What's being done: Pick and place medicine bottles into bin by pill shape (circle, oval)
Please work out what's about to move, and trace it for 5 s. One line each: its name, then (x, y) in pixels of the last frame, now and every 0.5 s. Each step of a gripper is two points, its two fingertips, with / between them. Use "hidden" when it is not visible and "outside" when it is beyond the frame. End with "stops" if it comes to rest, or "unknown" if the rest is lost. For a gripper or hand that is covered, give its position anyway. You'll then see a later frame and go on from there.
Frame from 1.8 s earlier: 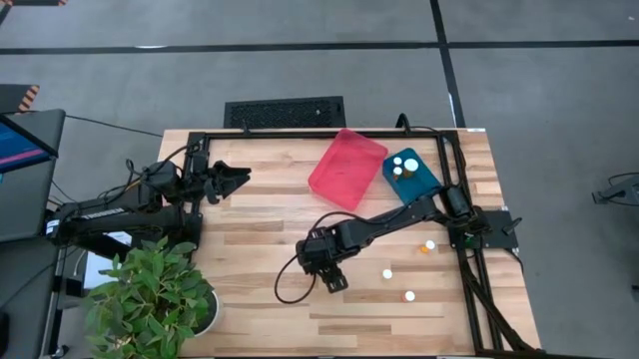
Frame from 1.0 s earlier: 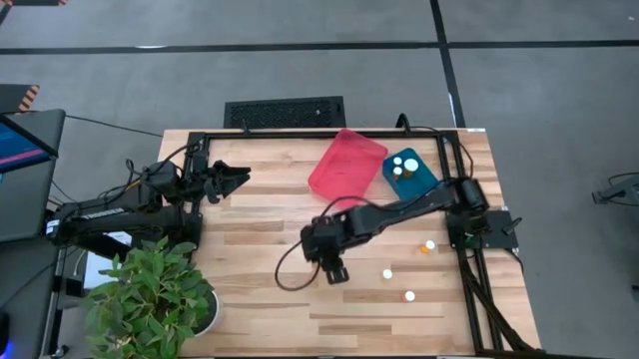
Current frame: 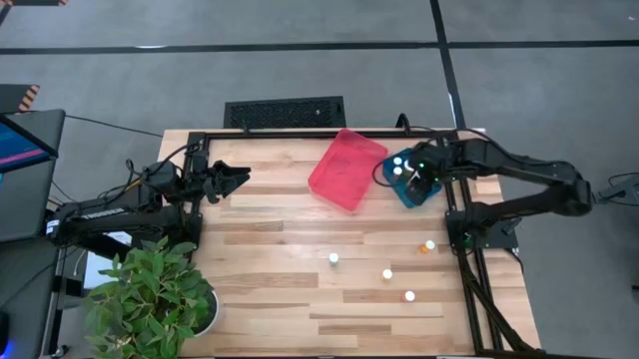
robot's right gripper: (411, 185)/(420, 175) (408, 188)/(420, 182) (408, 186)/(420, 180) (407, 184)/(419, 179) (406, 184)/(417, 178) (403, 184)/(414, 179) (402, 182)/(416, 174) (409, 202)/(422, 193) (423, 243)/(438, 235) (424, 248)/(439, 240) (422, 250)/(436, 241)

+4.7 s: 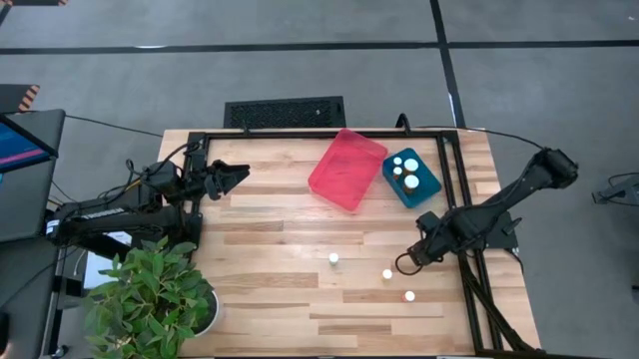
robot's right gripper: (420, 251)/(434, 243) (425, 248)/(436, 241) (427, 247)/(432, 243) (409, 236)/(415, 232) (378, 173)/(383, 168) (356, 153)/(360, 149) (352, 153)/(356, 149) (351, 157)/(358, 150) (346, 149)/(357, 140) (362, 174)/(371, 160) (402, 243)/(413, 228)

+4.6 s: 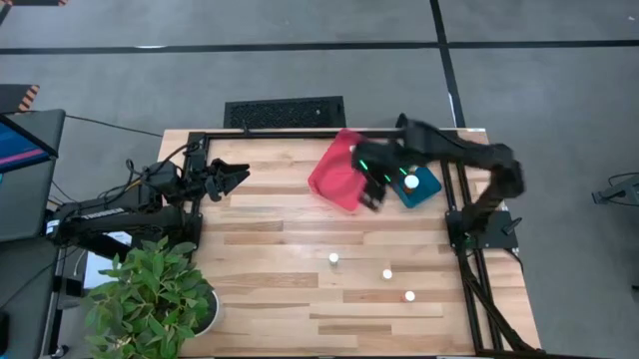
robot's right gripper: (370, 190)/(379, 175) (399, 252)/(409, 237) (385, 270)/(393, 255) (383, 276)/(391, 261) (382, 278)/(390, 263) (385, 278)/(392, 264) (387, 277)/(392, 268) (382, 270)/(385, 264) (370, 197)/(373, 190) (369, 151)/(374, 146) (362, 160)/(367, 155)

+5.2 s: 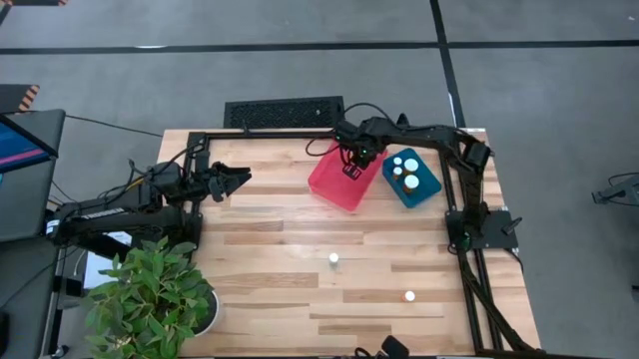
robot's right gripper: (361, 162)/(365, 157) (358, 161)/(363, 156) (357, 161)/(365, 152) (372, 168)/(380, 158) (406, 257)/(412, 242) (423, 305)/(431, 281) (410, 302)/(416, 279) (409, 304)/(414, 281) (407, 306)/(411, 284) (407, 303)/(410, 285) (409, 299)/(410, 290)

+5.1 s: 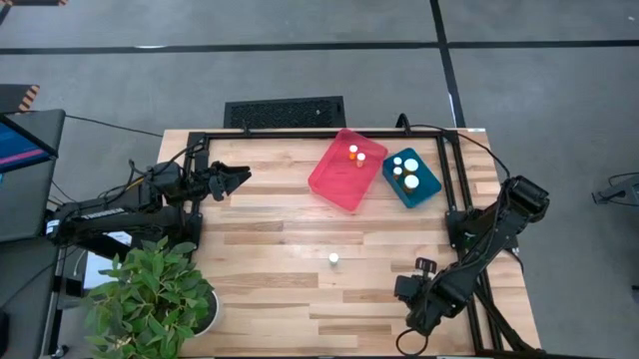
robot's right gripper: (409, 298)/(410, 291) (406, 280)/(407, 272) (373, 193)/(375, 186) (336, 157)/(338, 150) (335, 166)/(337, 160) (335, 160)/(337, 154) (335, 160)/(337, 154) (337, 163)/(340, 157) (334, 167)/(339, 153) (335, 175)/(339, 158) (334, 248)/(327, 227)

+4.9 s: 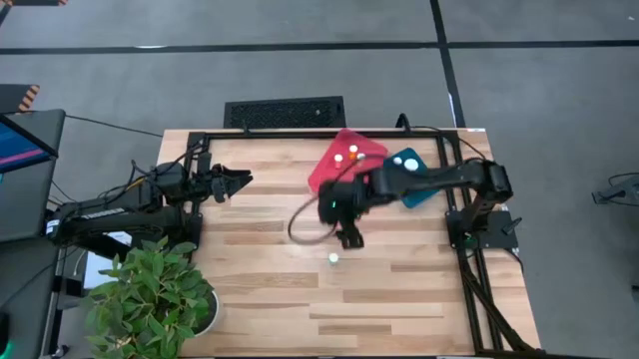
robot's right gripper: (333, 234)/(328, 213) (336, 269)/(329, 249) (333, 269)/(327, 251) (335, 266)/(330, 251) (334, 261)/(332, 255) (342, 211)/(341, 203) (352, 166)/(353, 159) (345, 176)/(347, 170) stops

